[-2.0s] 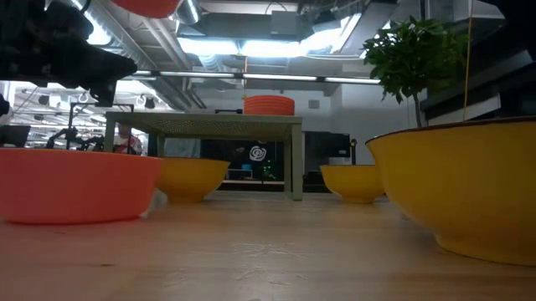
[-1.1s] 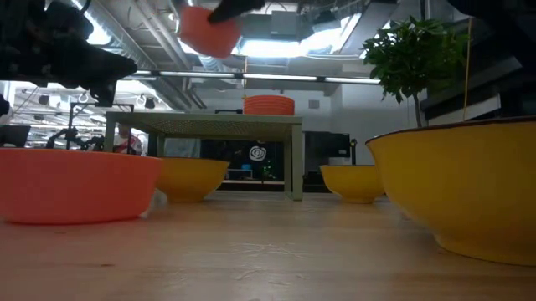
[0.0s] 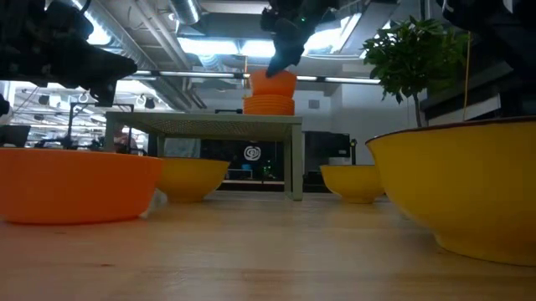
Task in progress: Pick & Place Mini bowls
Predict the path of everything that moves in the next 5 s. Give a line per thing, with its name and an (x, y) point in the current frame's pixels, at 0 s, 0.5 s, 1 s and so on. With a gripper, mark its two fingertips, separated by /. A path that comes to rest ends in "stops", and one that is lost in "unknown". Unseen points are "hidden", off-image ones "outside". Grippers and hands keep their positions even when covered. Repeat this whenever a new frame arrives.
orange plastic mini bowl: (273, 84) (272, 87) (271, 90) (270, 94) (270, 98) (269, 100) stops
robot's right gripper: (265, 61)/(265, 62) (261, 62)/(262, 63) (259, 70)/(259, 70) (259, 74)/(260, 74) (262, 75)/(263, 76) (262, 69)/(265, 72) (268, 71)/(269, 72) (263, 67)/(263, 68) (242, 35)/(242, 36) outside outside

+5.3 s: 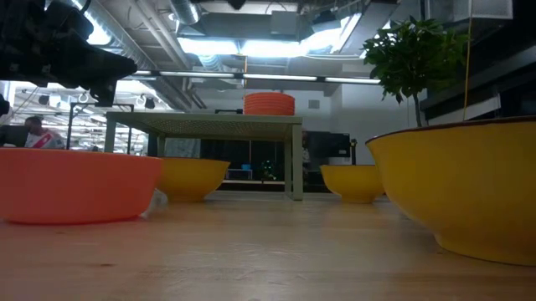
orange plastic mini bowl: (72, 185) (72, 185) (72, 185) (72, 185) (72, 185) (71, 178) (113, 181) (135, 134) (156, 25) (175, 12) (197, 7)
robot's right gripper: outside (146, 33)/(147, 41) (145, 68)/(145, 69) (135, 67)/(135, 71) (118, 115)/(115, 117) (134, 165)/(128, 160) (129, 159)/(128, 159) (144, 94)/(144, 94) outside outside outside

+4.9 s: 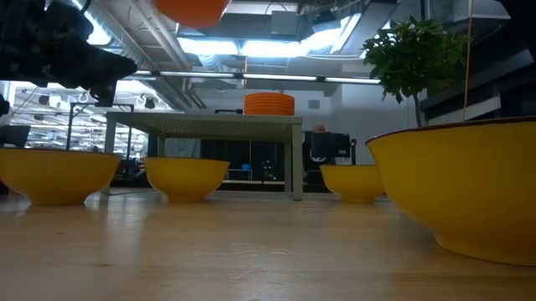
orange plastic mini bowl: (191, 2) (219, 29) (248, 55) (271, 78) (271, 83) (271, 90) (268, 97) stops
robot's right gripper: outside outside (240, 22)/(240, 22) (253, 55)/(253, 55) (254, 60)/(254, 60) (252, 67)/(252, 67) (250, 79)/(251, 79) (247, 77)/(254, 78) (237, 40)/(245, 47) (220, 8)/(227, 23) outside

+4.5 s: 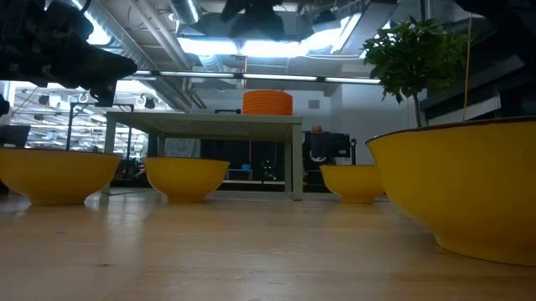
yellow bowl with dark rim: (491, 189) (491, 189) (491, 189) (491, 189) (491, 189) (491, 189) (490, 189) (488, 189) (479, 187) (453, 168) (392, 87)
robot's right gripper: (220, 8)/(227, 23) outside outside outside outside outside outside outside/(502, 129) outside/(488, 166) (475, 161)/(468, 160) (436, 16)/(431, 19)

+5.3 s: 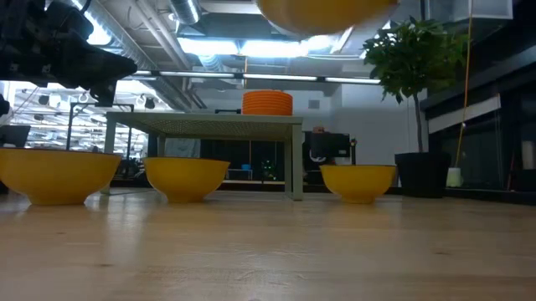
yellow bowl with dark rim: (327, 2) (282, 17) (238, 33) (211, 53) (208, 80) (206, 97) (202, 99) stops
robot's right gripper: outside outside (207, 2)/(207, 2) (206, 34)/(206, 34) (203, 81)/(203, 81) (206, 84)/(205, 84) (198, 79)/(198, 79) (200, 80)/(200, 80) (197, 73)/(196, 72) (201, 47)/(201, 47) (216, 17)/(215, 24)

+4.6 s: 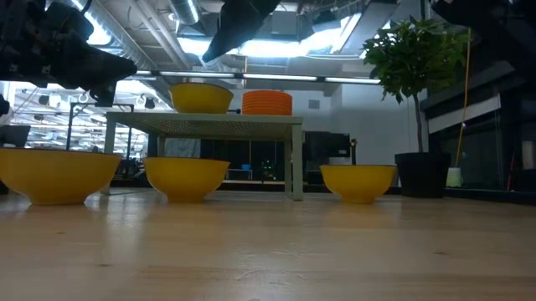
robot's right gripper: (203, 45)/(202, 45) (226, 13)/(222, 22) (287, 21)/(279, 34) (310, 40)/(303, 50) (342, 66)/(340, 72) (355, 119)/(353, 122) (343, 116)/(341, 117) stops

